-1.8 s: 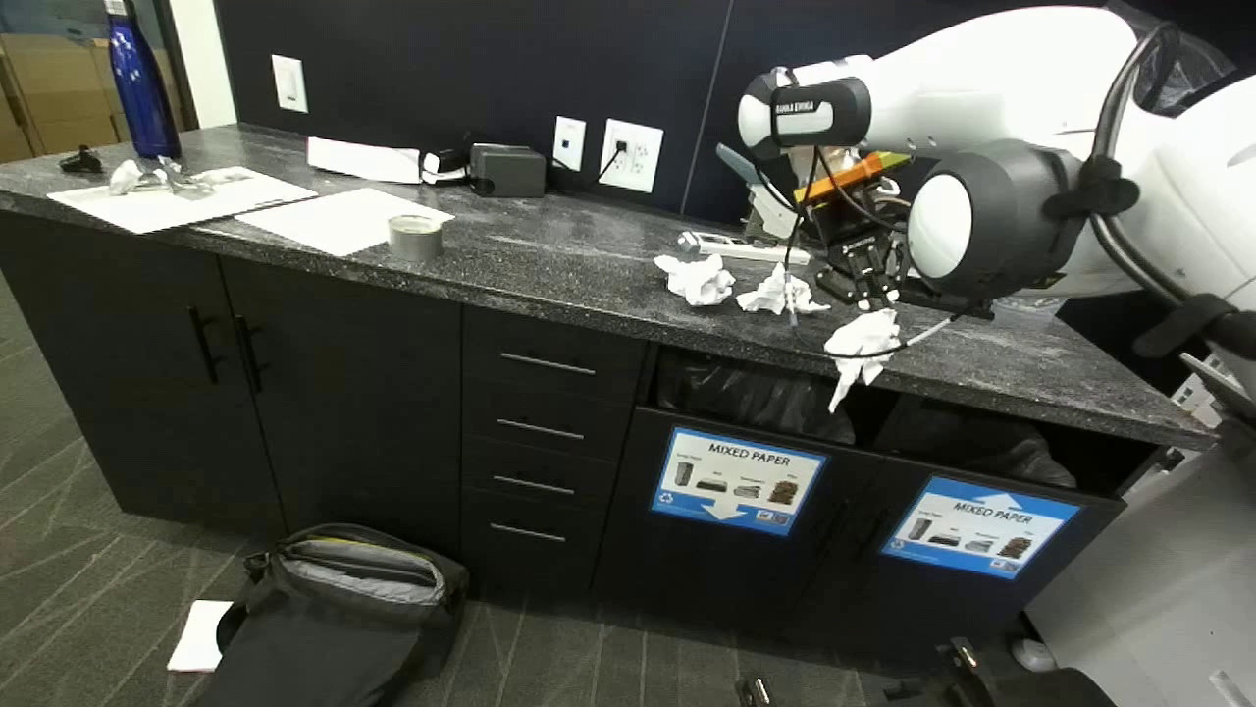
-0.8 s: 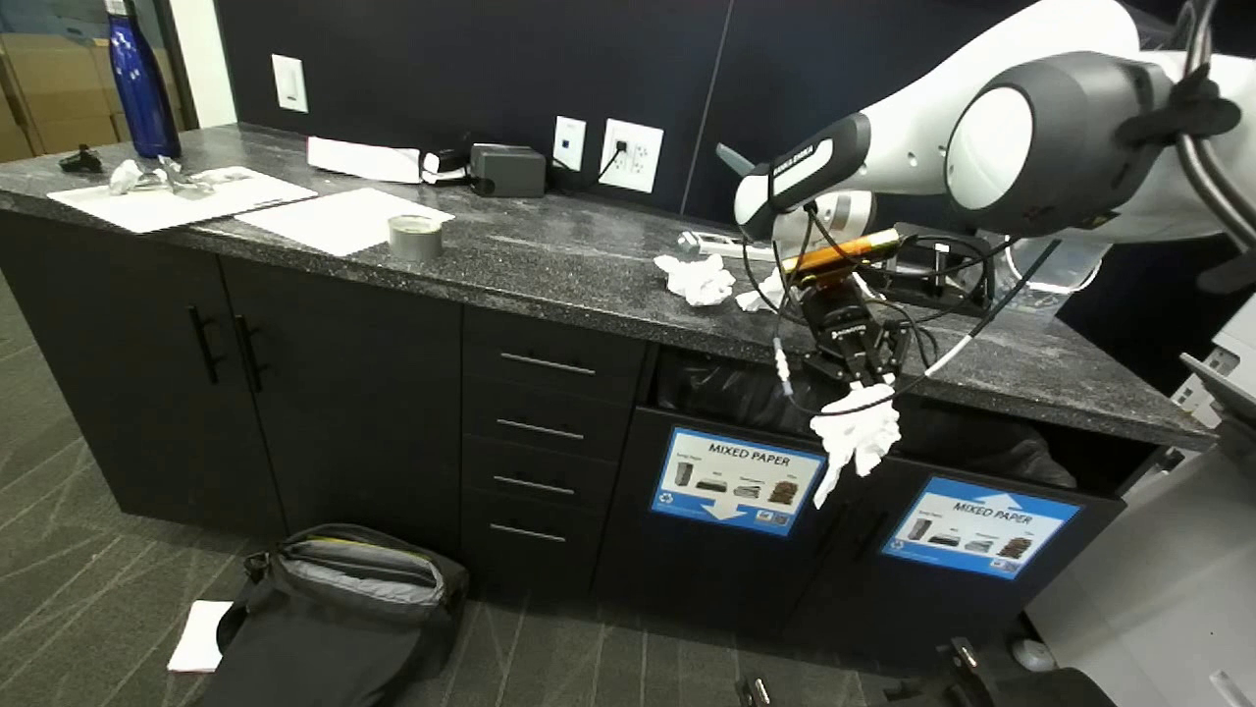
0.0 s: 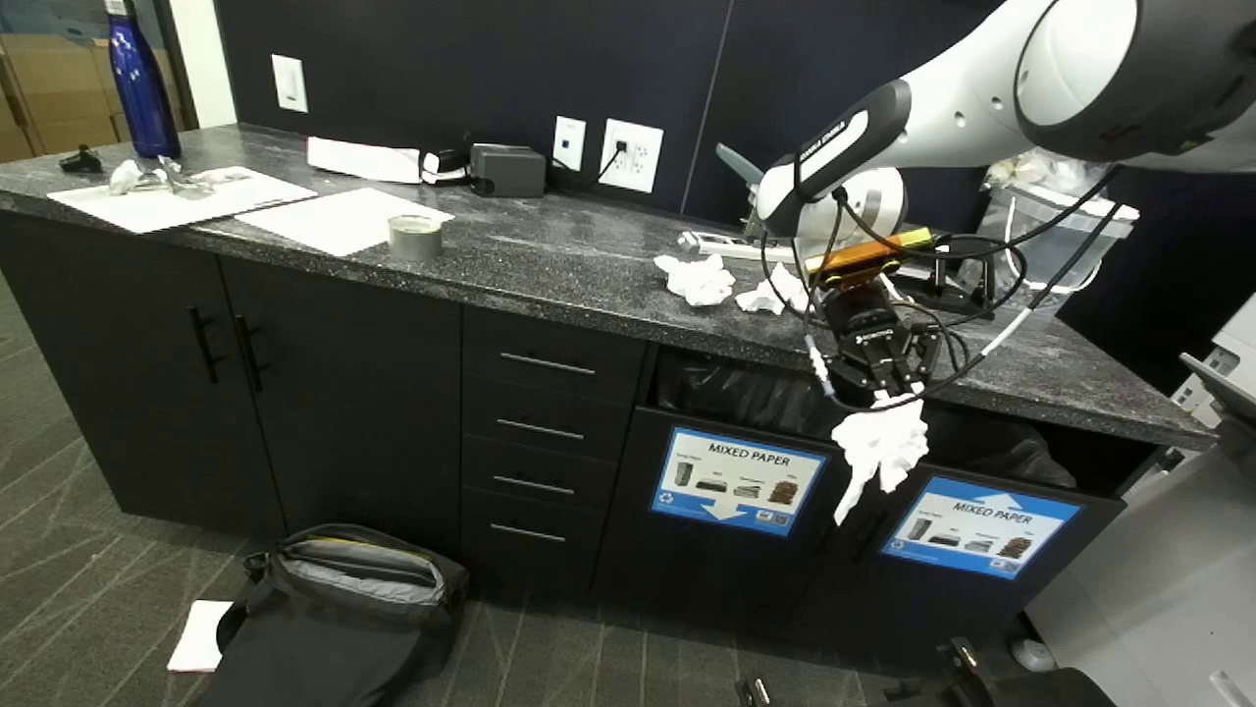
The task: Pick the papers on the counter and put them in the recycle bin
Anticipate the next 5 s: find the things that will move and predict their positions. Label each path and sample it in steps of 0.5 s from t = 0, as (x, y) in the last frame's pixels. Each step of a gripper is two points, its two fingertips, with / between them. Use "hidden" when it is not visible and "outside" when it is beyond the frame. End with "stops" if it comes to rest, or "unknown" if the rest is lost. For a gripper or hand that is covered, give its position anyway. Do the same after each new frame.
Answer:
crumpled white paper: (879, 446) (914, 453) (928, 474) (853, 501) (817, 482) (780, 462) (755, 445) (758, 434) (762, 424) (766, 411) (766, 408)
gripper: (922, 417)/(909, 420) (958, 421)/(944, 425) (975, 442)/(960, 446) (896, 483)/(884, 484) (845, 481)/(835, 479) (807, 467)/(798, 466) (786, 430)/(777, 429) (794, 389)/(786, 390) (802, 409)/(793, 409) stops

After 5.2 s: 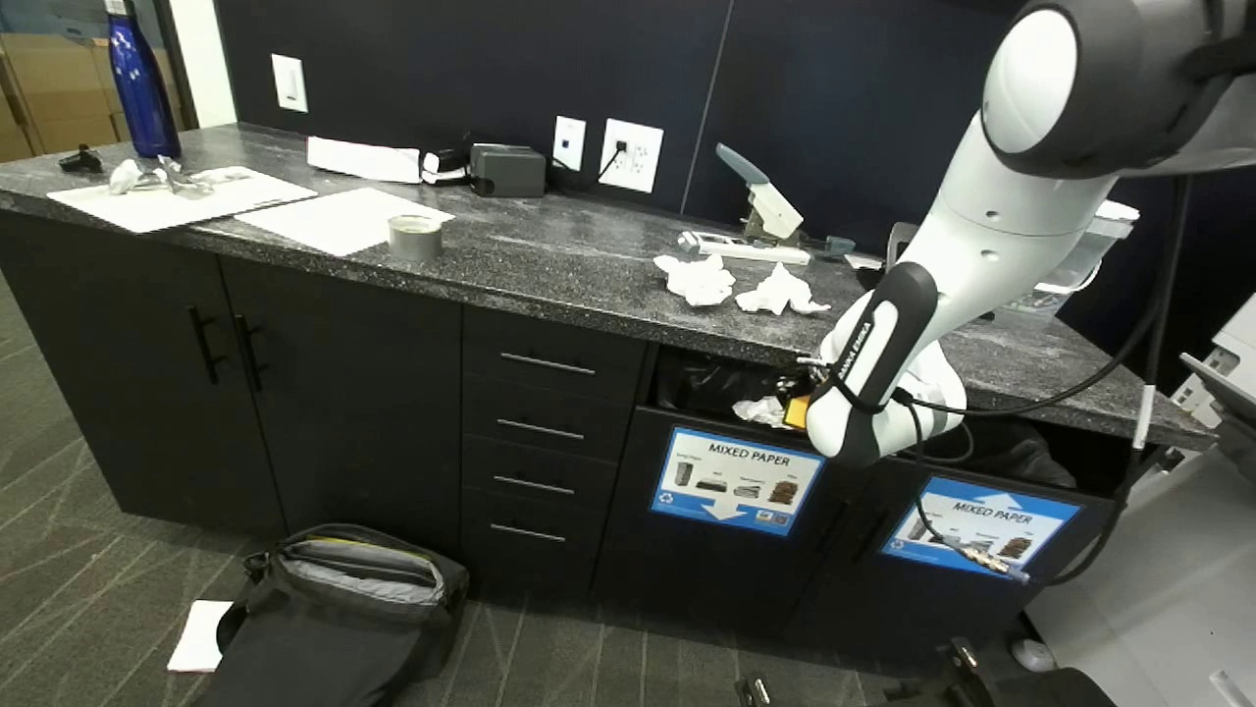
crumpled white paper: (781, 293) (781, 293) (781, 293) (781, 293) (781, 293) (781, 293) (781, 293) (789, 299) (798, 309) (796, 329) (799, 345)
gripper: (796, 417)/(789, 415) (806, 419)/(779, 407) (815, 423)/(767, 406) (824, 366)/(769, 354) (828, 264)/(773, 243) (816, 279)/(771, 254) (802, 300)/(765, 278) (800, 307)/(785, 300) (805, 318)/(794, 316) (805, 339)/(794, 338) (809, 350)/(798, 349)

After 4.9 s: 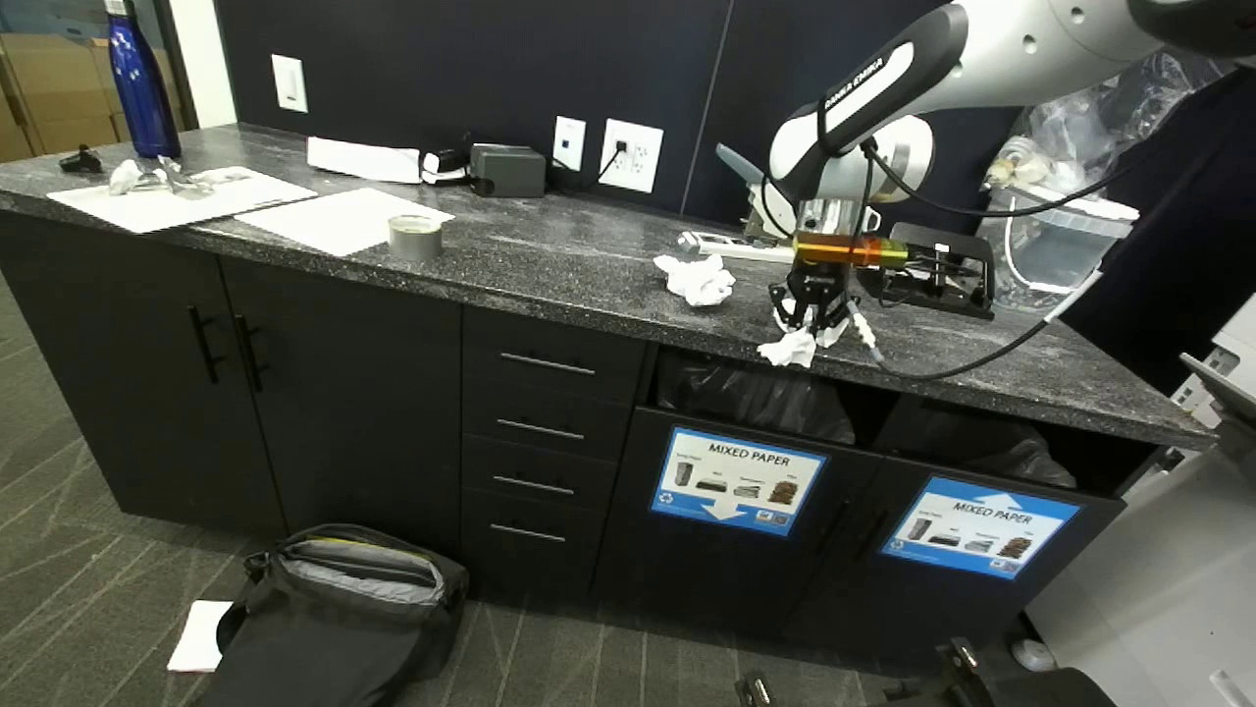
crumpled white paper: (801, 342) (788, 365) (788, 419) (790, 441) (783, 432) (776, 423) (777, 419) (763, 415) hidden hidden hidden
gripper: (810, 349)/(798, 349) (806, 370)/(793, 369) (806, 445)/(794, 444) (812, 471)/(801, 473) (798, 442)/(789, 444) (781, 423)/(772, 425) (788, 426)/(779, 427) (771, 411)/(763, 411) (776, 416)/(759, 413) (787, 420)/(746, 408) (796, 425)/(748, 410)

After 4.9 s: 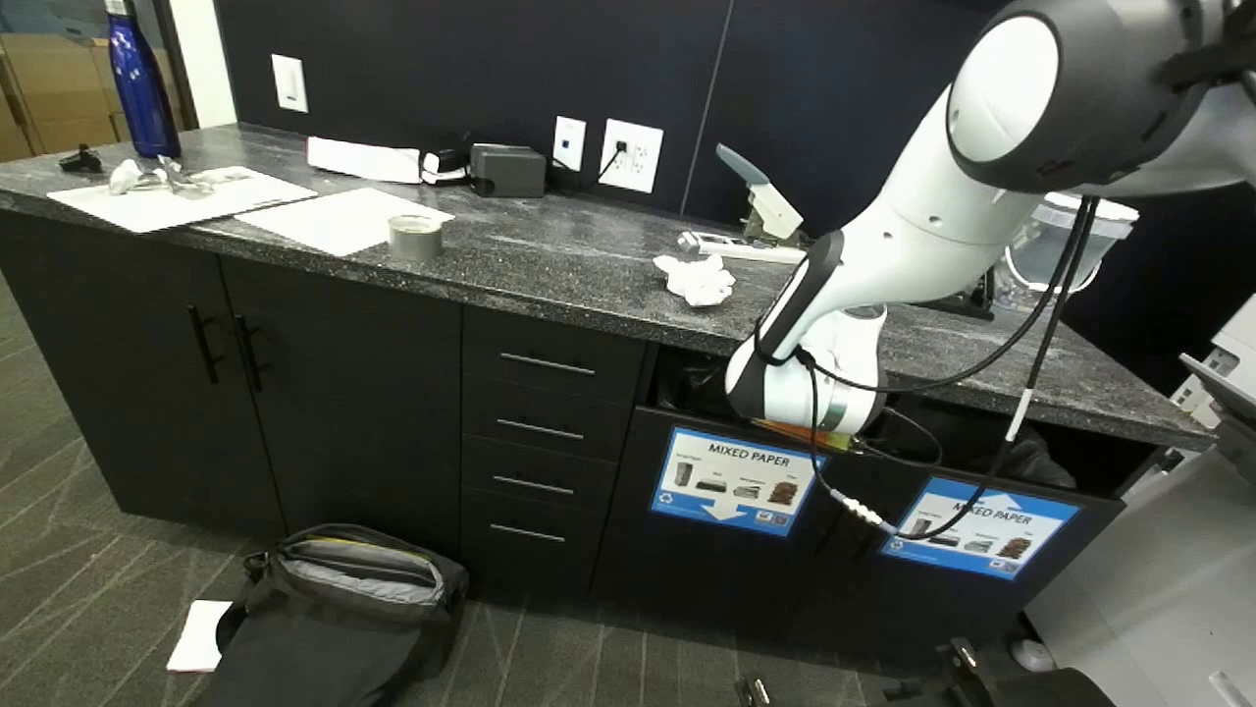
crumpled white paper: (695, 279) (695, 279) (695, 279) (695, 279) (689, 274) (677, 267) (677, 264) (690, 260) (706, 267) (737, 305) (760, 338)
gripper: (795, 429)/(748, 414) (795, 380)/(740, 375) (765, 281)/(711, 276) (744, 291)/(696, 283) (717, 314)/(678, 310) (698, 310)/(684, 309) (700, 309)/(691, 309) (720, 298)/(711, 297) (741, 308)/(732, 307) (777, 343)/(767, 343) (805, 370)/(795, 370)

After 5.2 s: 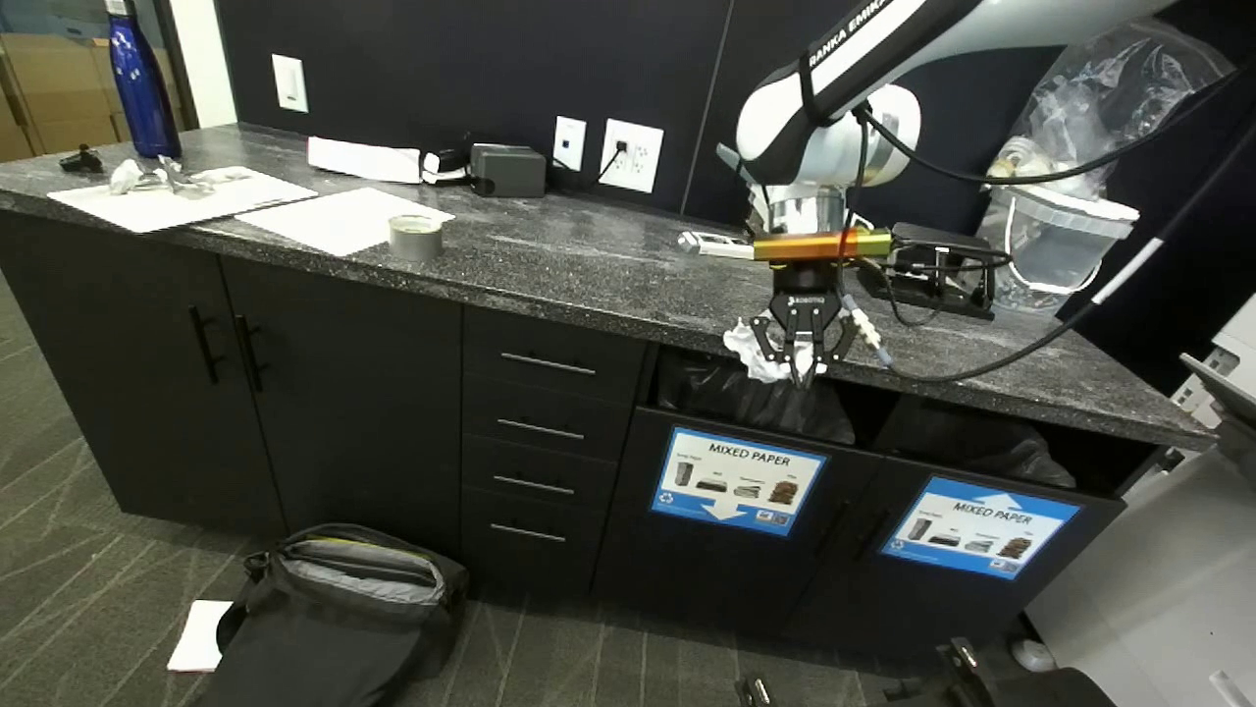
crumpled white paper: (769, 352) (777, 402) (777, 426) (767, 405) (757, 384) hidden (724, 407) hidden hidden hidden hidden
gripper: (810, 391)/(801, 391) (814, 450)/(803, 448) (804, 470)/(795, 469) (788, 455)/(780, 454) (774, 436)/(766, 434) (774, 416)/(765, 413) (780, 419)/(755, 411) (801, 426)/(752, 414) (815, 411)/(759, 406) (922, 386)/(848, 387) (974, 350)/(889, 355)

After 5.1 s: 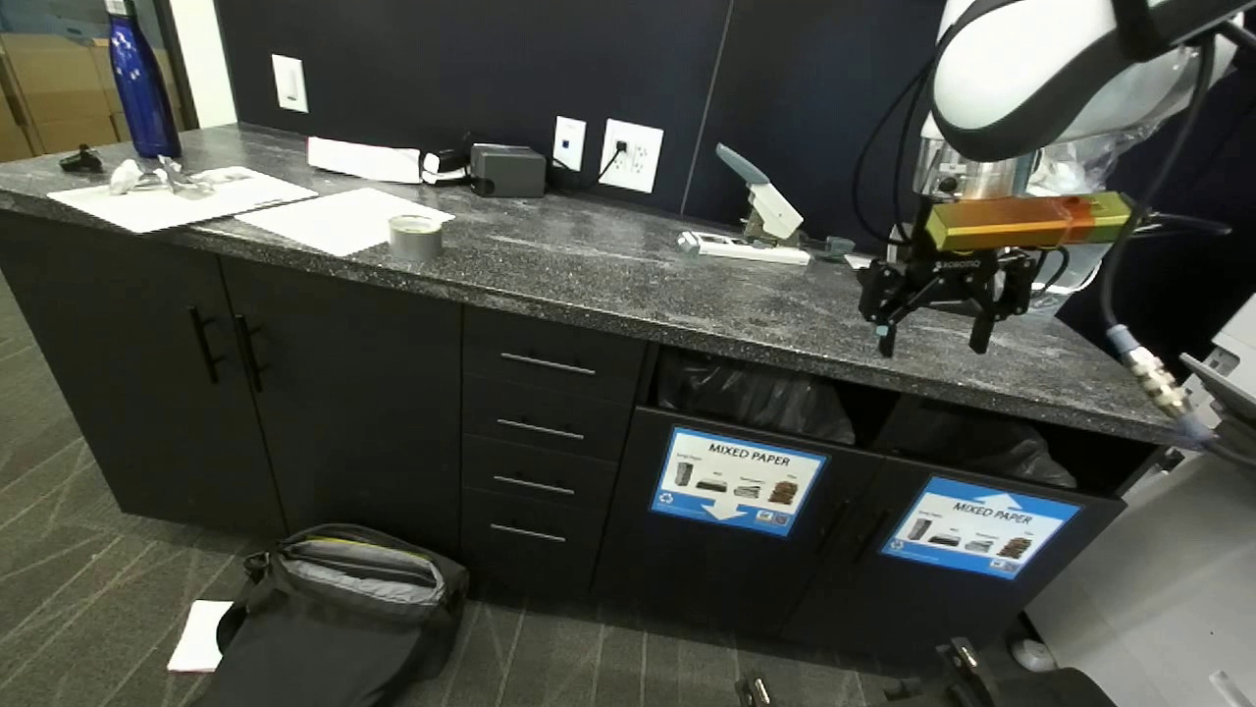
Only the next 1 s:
gripper: (974, 347)/(890, 352) (1005, 324)/(926, 325) (1048, 297)/(976, 286)

